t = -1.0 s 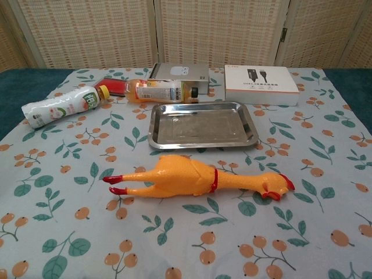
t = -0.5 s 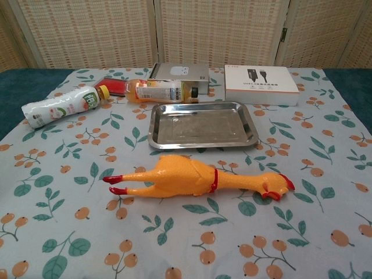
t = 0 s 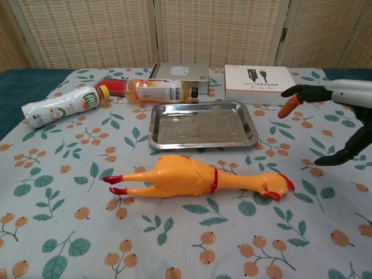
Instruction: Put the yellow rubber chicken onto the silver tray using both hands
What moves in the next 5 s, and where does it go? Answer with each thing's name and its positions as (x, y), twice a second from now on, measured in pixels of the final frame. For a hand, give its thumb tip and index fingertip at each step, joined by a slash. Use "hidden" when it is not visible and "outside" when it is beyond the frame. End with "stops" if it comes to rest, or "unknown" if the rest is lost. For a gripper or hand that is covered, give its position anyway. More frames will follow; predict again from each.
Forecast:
yellow rubber chicken: (196, 180) (196, 180) (196, 180) (199, 181) (193, 161) (182, 137) (162, 132) (141, 133) (130, 129) (124, 133) (126, 130)
left robot hand: outside outside outside outside outside (6, 206)/(64, 124) (54, 187)/(98, 114) (103, 170)/(134, 108) (115, 153)/(139, 98) (112, 149)/(134, 96) (120, 141)/(130, 113)
right robot hand: (316, 162)/(281, 116) (246, 199)/(224, 166) (233, 201)/(221, 173) (231, 188)/(229, 172) (223, 165)/(223, 149) (213, 144)/(215, 126) (195, 140)/(199, 121) (174, 141)/(178, 123) (159, 142)/(164, 123) (154, 146)/(160, 128) (155, 135)/(160, 117)

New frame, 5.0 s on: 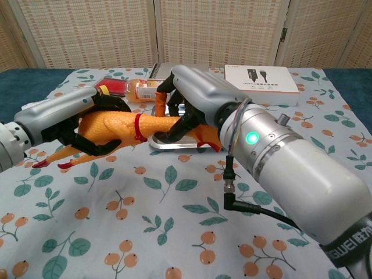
yellow rubber chicken: (126, 130) (127, 128) (128, 132) (131, 130) (129, 123) (131, 128) (162, 111) (193, 98) (191, 105) (192, 113) (202, 117)
left robot hand: (120, 141)/(130, 113) (121, 140)/(133, 113) (122, 147)/(134, 116) (123, 149)/(141, 100) (123, 134)/(134, 102) (125, 138)/(133, 110) (95, 126)/(109, 84) (54, 104)/(71, 52) (49, 109)/(67, 57) stops
right robot hand: (155, 135)/(160, 117) (155, 135)/(161, 117) (158, 135)/(164, 119) (161, 134)/(166, 116) (160, 131)/(166, 113) (163, 130)/(170, 113) (189, 114)/(198, 98) (215, 106)/(224, 92) (209, 116)/(218, 104) (209, 126)/(210, 100) (221, 125)/(219, 78)

